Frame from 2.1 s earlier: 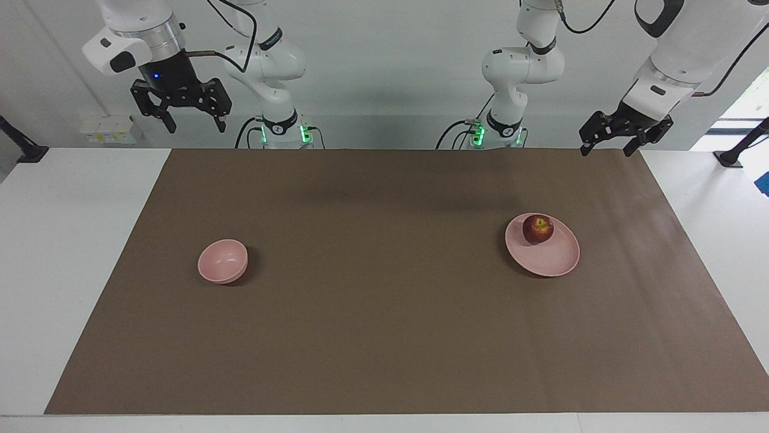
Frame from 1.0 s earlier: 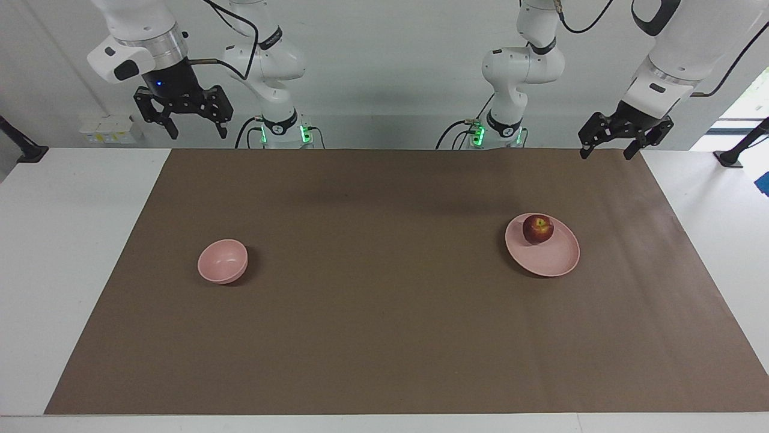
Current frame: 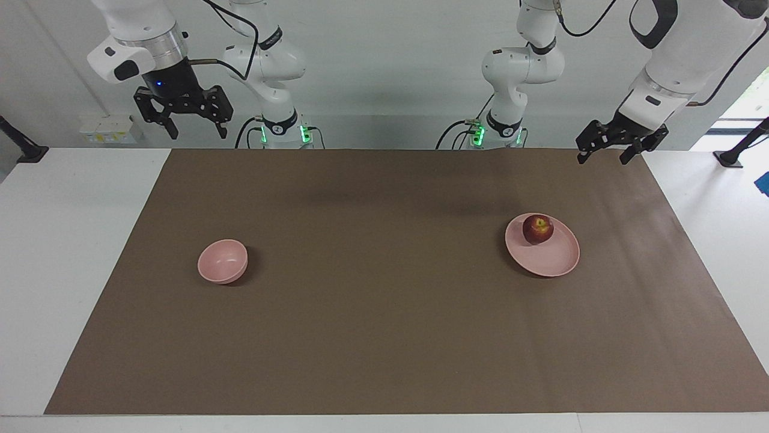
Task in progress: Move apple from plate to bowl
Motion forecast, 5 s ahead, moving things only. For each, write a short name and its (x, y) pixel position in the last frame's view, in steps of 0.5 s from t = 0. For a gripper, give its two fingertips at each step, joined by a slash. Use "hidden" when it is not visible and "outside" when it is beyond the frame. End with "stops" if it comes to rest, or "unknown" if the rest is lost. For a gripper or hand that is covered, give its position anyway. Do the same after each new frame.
red apple: (538, 229) (538, 229) (538, 229) (538, 229) (538, 229) (538, 229) (542, 228) (545, 221) (529, 208) (505, 196) (469, 181)
robot's left gripper: (583, 161)/(622, 161) (568, 180)/(606, 180) (554, 202)/(590, 202) (536, 222)/(569, 222) (520, 227)/(551, 229) (521, 228)/(552, 230) (528, 229)/(554, 232) (533, 222)/(559, 224) (519, 208)/(542, 206) (497, 201)/(515, 193) (464, 188)/(477, 174)

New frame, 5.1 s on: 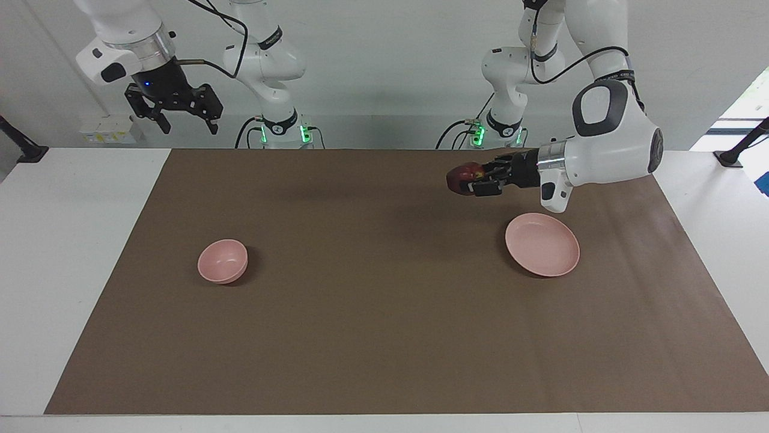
red apple: (465, 179) (431, 164) (405, 152) (380, 136) (364, 121) (357, 115) (352, 115) (349, 115) (347, 114) (343, 117) (330, 126)
robot's left gripper: (461, 186)/(473, 171) (431, 174)/(439, 153) (403, 165)/(411, 143) (380, 147)/(390, 124) (359, 132)/(369, 110) (358, 129)/(366, 105) (351, 127)/(360, 104) (347, 124)/(356, 101) (346, 124)/(355, 101) (346, 125)/(357, 98) (354, 139)/(366, 112)
robot's right gripper: (169, 130)/(213, 131) (217, 133)/(256, 119) (282, 127)/(308, 103) (310, 127)/(328, 100) (337, 126)/(354, 99) (341, 126)/(358, 99) (344, 126)/(361, 100) (344, 127)/(361, 101) (345, 127)/(360, 104) (344, 127)/(360, 105) (324, 138)/(341, 120)

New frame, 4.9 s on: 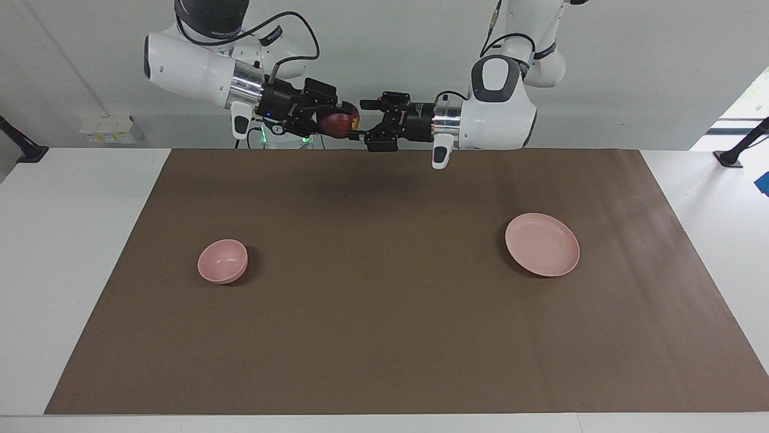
red apple: (338, 119) (294, 158) (267, 206) (239, 233) (227, 248) (223, 254) stops
robot's left gripper: (351, 134)/(362, 106) (377, 156)/(390, 133) (401, 173)/(417, 155) (434, 191)/(458, 180) (482, 199)/(514, 196) (517, 200)/(553, 203) (562, 190)/(600, 192) (581, 173)/(620, 174) (581, 172)/(620, 173) (591, 163)/(629, 163) (589, 152)/(628, 153)
robot's right gripper: (333, 133)/(349, 114) (285, 166)/(310, 155) (255, 212)/(285, 207) (220, 236)/(255, 233) (207, 249)/(241, 245) (204, 257)/(238, 252) stops

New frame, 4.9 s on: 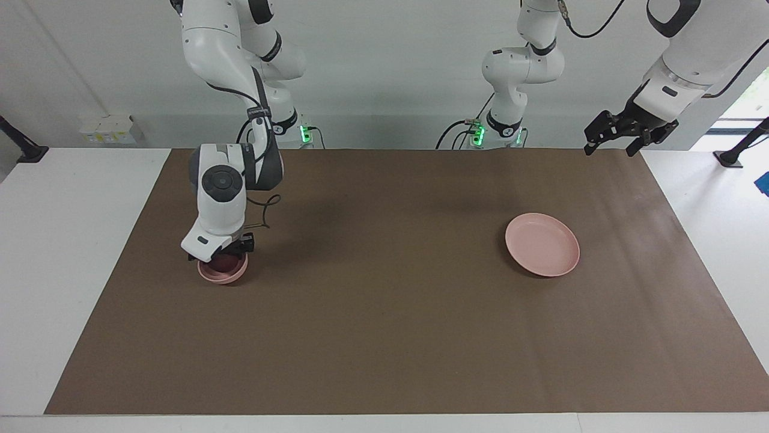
robot's right gripper: (204, 260)/(237, 256) (202, 260)/(239, 255) (204, 257)/(242, 253) (203, 220)/(243, 218) (192, 173)/(234, 171) (177, 137)/(222, 135) (174, 134)/(217, 133) stops

